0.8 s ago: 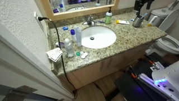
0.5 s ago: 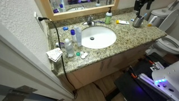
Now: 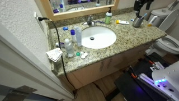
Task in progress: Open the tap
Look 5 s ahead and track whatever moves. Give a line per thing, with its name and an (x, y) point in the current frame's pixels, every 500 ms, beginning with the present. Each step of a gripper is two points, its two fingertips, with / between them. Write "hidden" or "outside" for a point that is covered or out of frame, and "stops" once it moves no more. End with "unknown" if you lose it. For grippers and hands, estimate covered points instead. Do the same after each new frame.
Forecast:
gripper: (146, 9)/(138, 15) (131, 13)/(122, 16) (131, 13)/(122, 16) (119, 9)/(110, 11) (117, 10)/(108, 12) (102, 12)/(93, 12) (101, 13)/(92, 13) (98, 15)/(91, 15) (97, 15)/(90, 16) (94, 18)/(88, 19) (92, 17)/(90, 18)

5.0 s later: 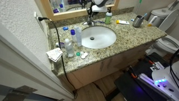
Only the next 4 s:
gripper: (92, 17)/(90, 18) (92, 17)/(90, 17) (91, 6)/(89, 5) (98, 4)/(92, 3) (97, 11)/(89, 11) (97, 13)/(89, 12) (96, 16)/(88, 15) (94, 17)/(90, 17) (93, 17)/(90, 17)

